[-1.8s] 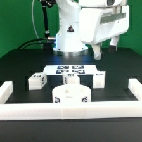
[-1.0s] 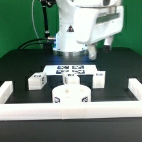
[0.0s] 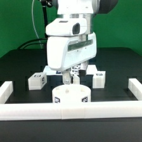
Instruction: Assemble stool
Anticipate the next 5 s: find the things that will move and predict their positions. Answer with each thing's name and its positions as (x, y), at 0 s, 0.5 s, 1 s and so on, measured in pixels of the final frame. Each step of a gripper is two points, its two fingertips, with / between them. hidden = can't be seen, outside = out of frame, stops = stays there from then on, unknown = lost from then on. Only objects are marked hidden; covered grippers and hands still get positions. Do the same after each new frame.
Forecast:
round white stool seat: (71, 96) (71, 96) (73, 95) (82, 95) (91, 95) (102, 96) (117, 97) (121, 96) stops
gripper: (70, 83)/(81, 77) (71, 92)/(82, 84) (75, 91)/(81, 87) (75, 91)/(80, 87) (95, 91)/(98, 87) (100, 92)/(103, 88) (118, 93)/(120, 89) (125, 93)/(127, 89) (124, 96)/(127, 88) (124, 96)/(127, 88) (120, 76)/(125, 69)

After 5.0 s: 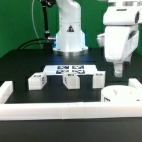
white stool leg: (99, 79) (99, 79) (99, 79) (99, 79) (99, 79) (99, 79) (99, 79) (99, 79) (99, 79) (101, 74) (103, 67)
gripper: (120, 76)/(125, 69) (116, 76)/(128, 70) (101, 76)/(121, 73) (97, 77)/(118, 74) (96, 75)/(118, 72) (88, 72)/(110, 72) (89, 75)/(111, 75) (90, 77)/(112, 77) (89, 77)/(110, 78) (94, 77)/(105, 77) (95, 76)/(105, 76)

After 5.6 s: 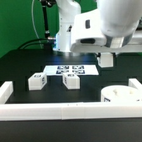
white stool leg: (105, 59) (120, 47) (129, 49) (139, 52) (131, 57) (128, 66) (131, 68) (126, 71) (134, 74) (134, 75) (133, 77)
gripper: (100, 55)/(112, 55) (114, 42)/(126, 41) (120, 42)/(133, 41) (136, 42)/outside (138, 47)/outside (120, 59)/(133, 57) (126, 60)/(139, 58) (112, 62)/(125, 59) (123, 67)/(136, 64) (124, 68)/(137, 65) (123, 69)/(136, 66)

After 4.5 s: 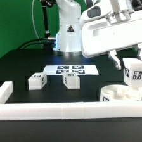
white stool leg: (134, 75) (133, 77) (132, 75) (131, 75) (130, 80) (130, 82) (130, 82) (131, 82) stops
gripper: (124, 68)/(137, 65) (123, 69)/(136, 66) (122, 70)/(135, 67) (120, 67)/(133, 64) (119, 74)/(132, 71) (119, 75)/(134, 72) (114, 77)/(139, 71) (113, 74)/(139, 68) (116, 72)/(141, 65) (116, 65)/(139, 56) (122, 64)/(141, 55)

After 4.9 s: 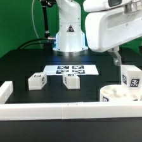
white stool leg: (132, 82) (132, 82) (132, 82) (132, 81) (132, 81) (133, 80) (135, 79) (134, 79) (134, 80) stops
gripper: (122, 63)/outside (127, 69)/(132, 61) (136, 74)/(129, 67) (138, 82)/(124, 77) (129, 82)/(125, 78) (127, 80)/(133, 74) (128, 79)/(138, 74) (127, 78)/(141, 76) (127, 79)/(141, 78) (123, 74)/outside (126, 68)/outside

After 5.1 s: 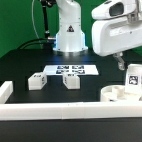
gripper: (126, 68)/outside (140, 70)/outside outside/(138, 65) outside/(132, 68) outside/(124, 71) (141, 75)/(127, 74) (139, 76)/(130, 74) (138, 78)/(139, 74) (134, 78)/(141, 75) (128, 78)/(141, 75) (127, 76)/(141, 76)

